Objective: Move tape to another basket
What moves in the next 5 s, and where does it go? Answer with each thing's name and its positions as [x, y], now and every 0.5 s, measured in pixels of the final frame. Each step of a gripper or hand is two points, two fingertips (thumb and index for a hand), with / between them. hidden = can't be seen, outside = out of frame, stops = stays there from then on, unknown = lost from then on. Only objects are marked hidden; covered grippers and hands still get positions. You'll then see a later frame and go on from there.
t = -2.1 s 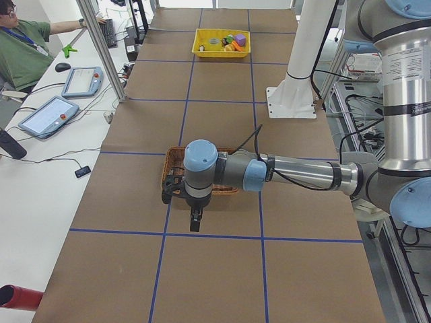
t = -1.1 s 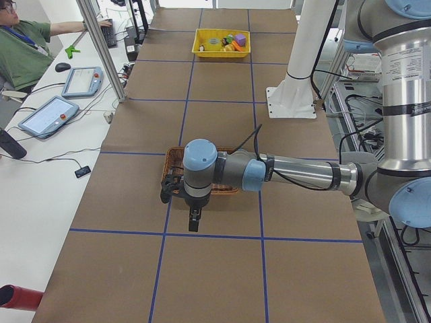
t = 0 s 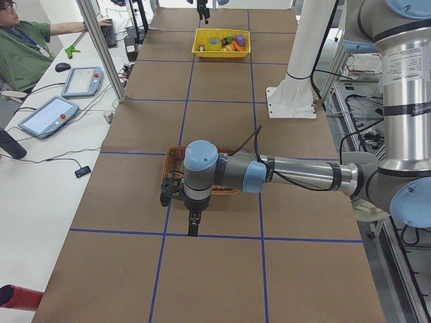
yellow tape roll: [213, 44] [213, 44] [213, 44] [213, 44] [212, 42] [210, 38] [205, 38] [197, 40] [202, 43] [210, 45] [217, 48]
hand on the left: outside [54, 52]/[57, 56] [59, 57]/[63, 60] [65, 63]/[70, 66] [65, 64]/[71, 67] [65, 64]/[71, 67] [65, 64]/[71, 66] [63, 65]/[70, 66] outside outside outside
hand on the right: [104, 26]/[111, 25] [104, 26]/[111, 25] [104, 26]/[111, 25] [104, 26]/[110, 26] [102, 25]/[108, 24] [100, 24]/[105, 22] [98, 26]/[102, 24] [95, 31]/[99, 28] outside outside outside
robot's left gripper: [193, 234]/[196, 211] [193, 234]/[196, 211] [193, 234]/[196, 211] [192, 233]/[196, 210] [192, 233]/[196, 210] [192, 233]/[195, 210] [179, 221]/[184, 198] [166, 194]/[172, 173] [173, 165]/[177, 143] [184, 120]/[181, 99] [200, 82]/[194, 63]
robot's right gripper: [206, 27]/[201, 24] [211, 37]/[205, 33] [213, 41]/[207, 37] [214, 43]/[209, 39] [213, 45]/[210, 43] [209, 42]/[208, 41] [202, 35]/[201, 34] [196, 40]/[196, 39] [200, 49]/[200, 49] [211, 55]/[211, 56] [217, 54]/[216, 56]

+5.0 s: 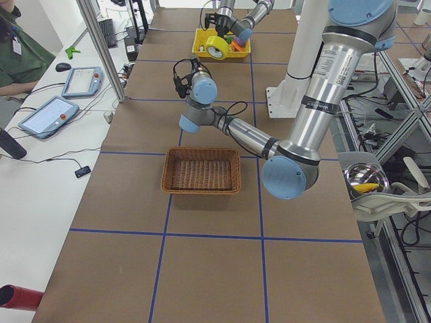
yellow tape roll: [217, 48] [223, 47] [229, 46] [235, 46] [236, 46] [236, 47] [237, 47] [237, 47] [238, 47] [236, 47] [234, 47]
robot's left gripper: [200, 82]/[194, 63] [219, 64]/[214, 45] [226, 54]/[220, 35] [229, 53]/[223, 35] [231, 50]/[226, 34] [232, 47]/[228, 33] [232, 47]/[228, 35] [232, 47]/[228, 35] [233, 45]/[229, 36] stops
robot's right gripper: [217, 54]/[216, 56] [224, 56]/[224, 58] [230, 54]/[229, 57] [232, 53]/[231, 56] [233, 54]/[232, 57] [234, 55]/[234, 57] [234, 54]/[234, 57] [234, 54]/[234, 57] [234, 50]/[234, 58] [234, 46]/[234, 57] [228, 41]/[228, 51]

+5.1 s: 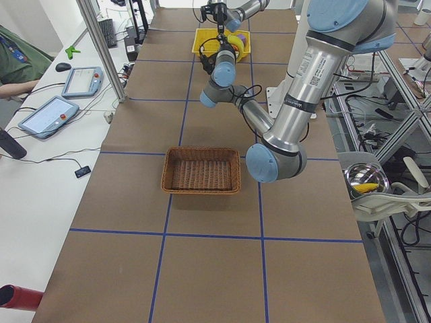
yellow tape roll: [233, 47] [207, 64] [186, 98] [173, 139] [184, 152] [195, 164] [198, 167] [199, 168] hidden hidden hidden
robot's left gripper: [228, 43]/[226, 39] [204, 59]/[203, 55] [176, 92]/[176, 88] [172, 132]/[172, 127] [183, 151]/[184, 147] [196, 159]/[196, 155] [199, 159]/[199, 155] [199, 163]/[201, 150] [192, 182]/[197, 166] [185, 227]/[192, 205] [189, 250]/[196, 225]
robot's right gripper: [222, 38]/[222, 47] [198, 27]/[197, 33] [181, 19]/[180, 21] [175, 16]/[174, 13] [183, 15]/[181, 9] [190, 15]/[187, 8] [192, 16]/[190, 9] [196, 16]/[194, 10] [199, 14]/[198, 7] [207, 9]/[206, 4] [214, 11]/[213, 5]

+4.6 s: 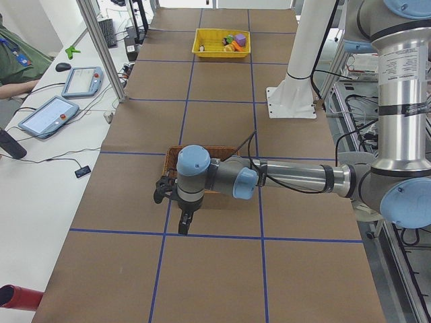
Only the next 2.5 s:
robot's left gripper: [185, 232]/[192, 210] [190, 251]/[197, 226] [189, 244]/[192, 219] [190, 240]/[193, 215] stops
robot's right gripper: [207, 9]/[207, 4] [214, 11]/[214, 6] stops

